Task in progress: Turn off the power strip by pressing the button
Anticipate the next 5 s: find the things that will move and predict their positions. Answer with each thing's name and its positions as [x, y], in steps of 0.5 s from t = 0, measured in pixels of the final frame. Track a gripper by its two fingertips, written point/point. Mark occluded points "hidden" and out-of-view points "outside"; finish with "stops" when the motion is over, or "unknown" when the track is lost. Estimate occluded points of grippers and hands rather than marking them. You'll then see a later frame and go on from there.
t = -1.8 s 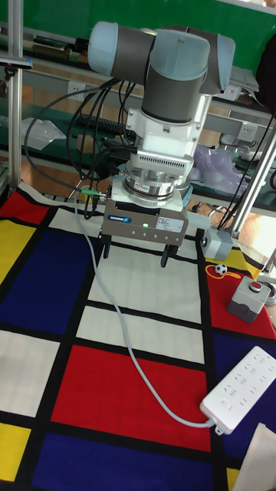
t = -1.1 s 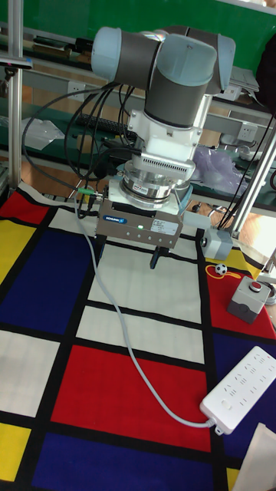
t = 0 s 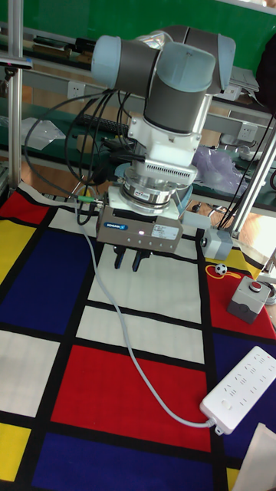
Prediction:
robot gripper: [117, 268]/[135, 271] [127, 273]/[134, 274] [127, 274]/[134, 275] [130, 276]/[137, 276] [133, 277]/[140, 277] [134, 278]/[142, 278] [136, 278]/[144, 278] [137, 285]/[144, 285] [138, 310]/[145, 310] [142, 343]/[148, 342] [154, 366]/[164, 362]

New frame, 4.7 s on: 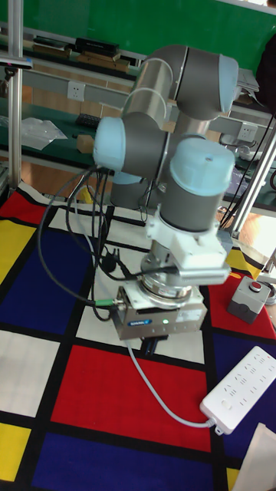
robot gripper: [144, 356]/[150, 355] [161, 373]/[174, 367] [179, 390]/[199, 379] [197, 407]/[223, 390] [197, 416]/[222, 394] [196, 418]/[221, 394] [192, 417]/[217, 393] [194, 431]/[218, 401] [200, 435]/[224, 403] [204, 439]/[227, 406] [204, 439]/[227, 405]

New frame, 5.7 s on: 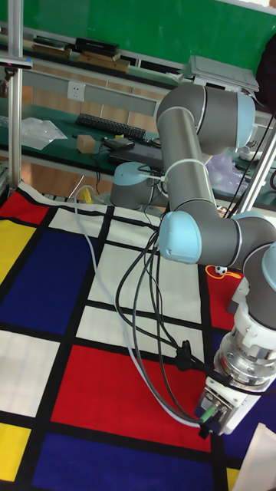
robot gripper: [203, 438]/[226, 403] [202, 438]/[226, 404] [202, 438]/[226, 404] [201, 438]/[226, 404] [202, 439]/[226, 404] [202, 439]/[226, 405] [203, 440]/[226, 405] [205, 437]/[228, 403] [206, 428]/[231, 397] [199, 402]/[232, 381] [185, 380]/[224, 369]

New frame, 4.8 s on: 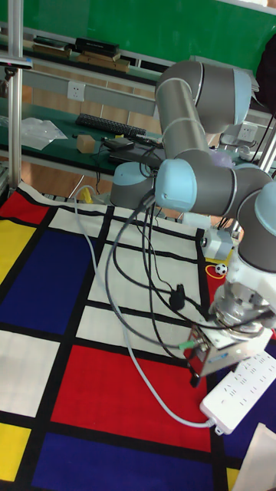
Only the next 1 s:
robot gripper: [194, 386]/[232, 371] [171, 370]/[212, 366] [147, 353]/[191, 360]

